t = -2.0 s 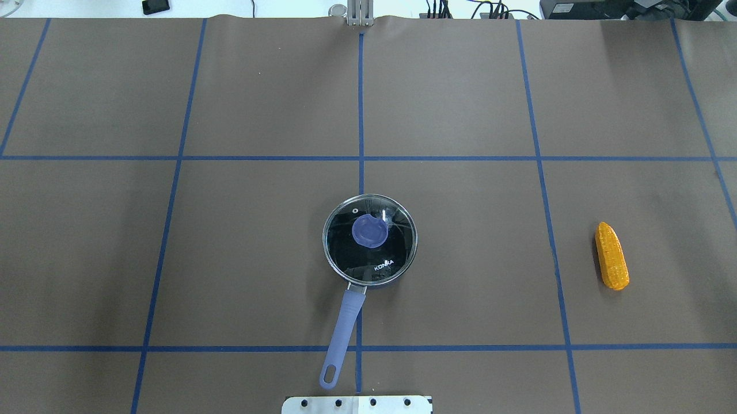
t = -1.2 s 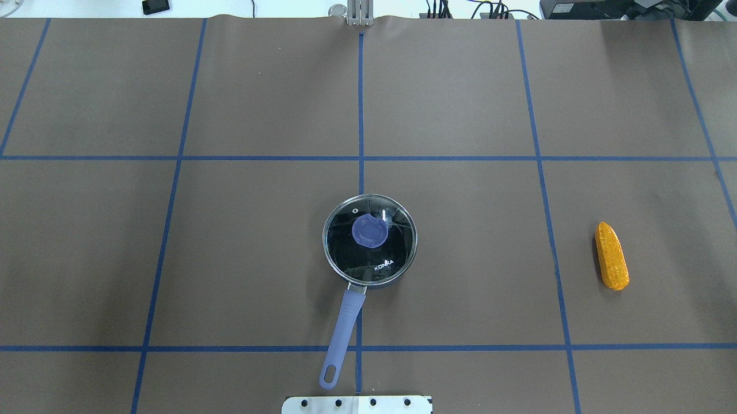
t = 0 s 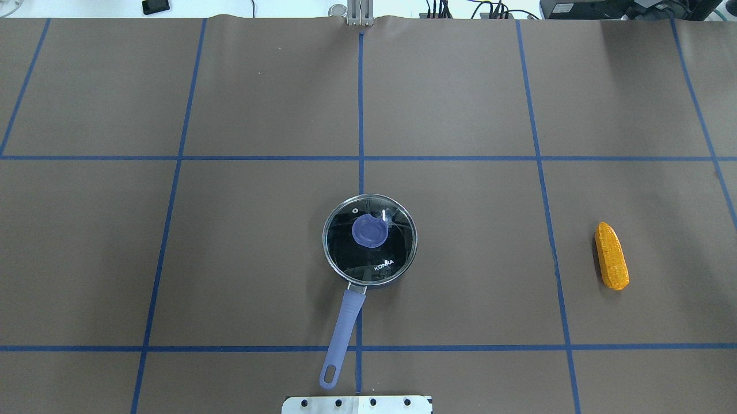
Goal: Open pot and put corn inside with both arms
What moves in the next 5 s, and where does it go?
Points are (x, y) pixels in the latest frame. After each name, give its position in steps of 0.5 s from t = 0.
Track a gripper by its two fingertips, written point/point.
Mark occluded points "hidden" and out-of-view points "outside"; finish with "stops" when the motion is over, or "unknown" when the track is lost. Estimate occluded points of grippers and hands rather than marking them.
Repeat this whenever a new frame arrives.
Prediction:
glass lid with blue knob: (370, 239) (370, 239) (370, 239) (370, 239) (370, 239) (370, 239) (370, 239) (370, 239) (361, 237) (246, 219) (118, 199)
robot's left gripper: outside (12, 98)/(50, 112) (149, 126)/(195, 130) (268, 172)/(318, 170) (335, 207)/(385, 203) (347, 229)/(397, 226) (345, 235)/(393, 232) (354, 235)/(389, 234) (341, 233)/(378, 234) (189, 198)/(224, 211) (68, 192)/(94, 212)
robot's right gripper: outside (726, 121)/outside (713, 125)/outside (710, 127)/outside (710, 129)/outside stops

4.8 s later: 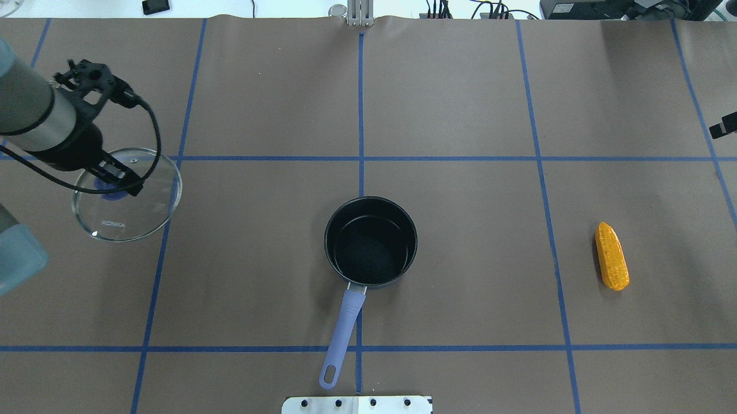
glass lid with blue knob: (127, 194) (102, 208) (77, 221) (60, 230) stops
robot's left gripper: (98, 185)/(128, 203) (43, 213)/(64, 233) (35, 224)/(53, 243) (35, 226)/(54, 245) (23, 206)/(50, 232) outside outside outside outside outside outside
robot's right gripper: (709, 134)/outside (708, 135)/outside (708, 135)/outside (708, 136)/outside (708, 136)/outside (706, 137)/outside (678, 138)/(721, 134) (618, 187)/(662, 186) (597, 240)/(641, 237) (597, 257)/(637, 253) (597, 258)/(615, 256)

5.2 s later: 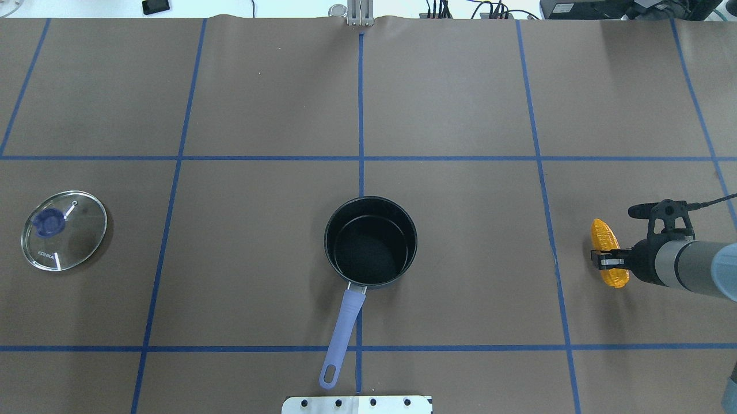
yellow corn cob: (609, 254) (577, 212) (498, 175) (412, 210) (374, 239) hidden (383, 247) stops
robot's right gripper: (591, 255)/(609, 253) (558, 209)/(576, 209) (483, 173)/(503, 175) (397, 213)/(418, 216) (355, 244)/(381, 248) (350, 219)/(398, 226) (428, 135)/(476, 138) (587, 82)/(635, 77) outside outside outside

